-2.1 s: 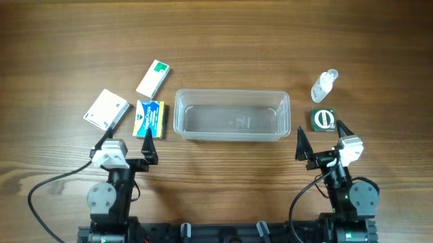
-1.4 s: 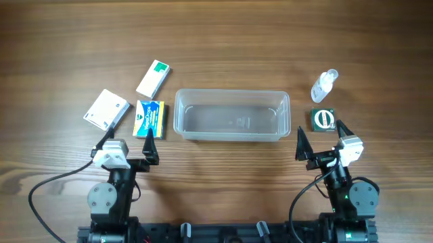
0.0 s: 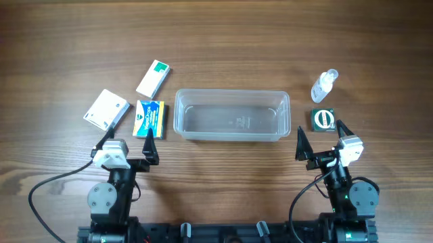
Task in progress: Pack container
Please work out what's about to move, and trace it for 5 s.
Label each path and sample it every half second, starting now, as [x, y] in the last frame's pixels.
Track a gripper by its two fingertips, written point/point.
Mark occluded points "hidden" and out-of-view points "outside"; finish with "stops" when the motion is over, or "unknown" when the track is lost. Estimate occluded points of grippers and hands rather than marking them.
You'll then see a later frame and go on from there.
right gripper: [300, 126]/[338, 120] [300, 126]/[338, 120] [300, 126]/[338, 120] [300, 126]/[338, 120] [298, 127]/[334, 120] [317, 109]/[359, 100] [324, 78]/[365, 73] [315, 75]/[349, 76] [313, 79]/[340, 80] [320, 81]/[333, 82] [321, 81]/[334, 82]

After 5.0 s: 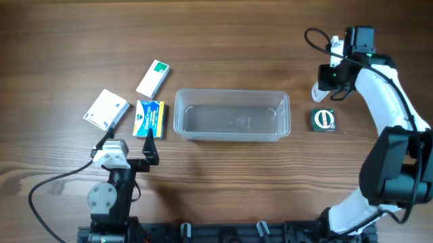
small white bottle: [325, 86] [292, 79] [282, 95] [273, 107] [273, 105] [276, 110] [277, 113] stops
right gripper: [321, 81]/[334, 82] [292, 80]/[306, 81] [277, 94]/[292, 94] [263, 105]/[280, 104] [263, 104]/[280, 103] [265, 108]/[282, 107] [264, 111]/[283, 109] [262, 112]/[286, 110] [260, 113]/[288, 111] [260, 101]/[292, 99] [313, 93]/[348, 99]

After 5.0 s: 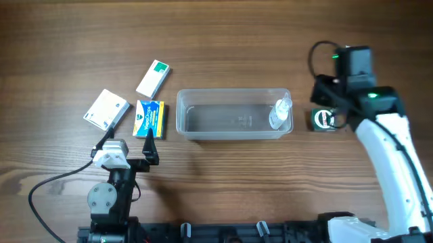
dark green box with white circle: [323, 120] [323, 120] [323, 120] [323, 120] [323, 120] [327, 103] [283, 75] [246, 92] [245, 104] [252, 107] [259, 111]
right gripper: [313, 93]/[348, 99] [317, 99]/[350, 103] [312, 107]/[344, 109] [306, 116]/[337, 116] [311, 115]/[334, 115] [315, 96]/[339, 97] [270, 71]/[296, 69] [232, 87]/[258, 84] [232, 99]/[257, 96] [238, 103]/[263, 101] [244, 108]/[269, 105]

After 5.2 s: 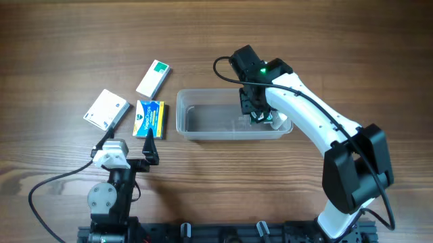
right gripper: [247, 109]/[271, 107] [250, 109]/[275, 107] [244, 108]/[274, 106] [238, 102]/[271, 100] [235, 114]/[252, 112] [235, 114]/[250, 112] [237, 114]/[251, 112] [237, 114]/[251, 112] [238, 115]/[252, 113] [235, 109]/[251, 108] [255, 91]/[272, 91]

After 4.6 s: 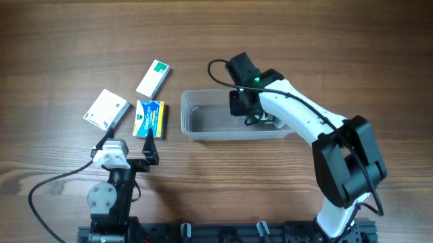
right gripper: [233, 107]/[250, 106] [260, 86]/[277, 88] [329, 97]/[340, 101] [308, 117]/[313, 119] [300, 113]/[303, 115] [295, 110]/[297, 113] [292, 107]/[294, 109] [295, 104]/[297, 107] [293, 105]/[295, 108] [290, 104]/[293, 108] [292, 101]/[300, 105]

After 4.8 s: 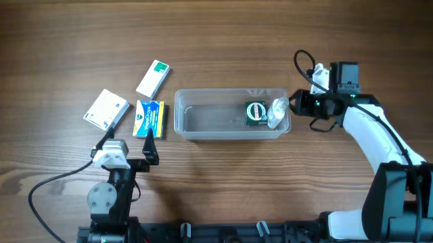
left gripper: [112, 127]/[150, 128] [112, 127]/[150, 128] [112, 127]/[150, 128] [116, 124]/[154, 124] [122, 119]/[159, 119] [128, 118]/[163, 118] [130, 117]/[165, 118] stops
right gripper: [289, 101]/[292, 105] [298, 101]/[312, 105] [306, 101]/[332, 104] stops

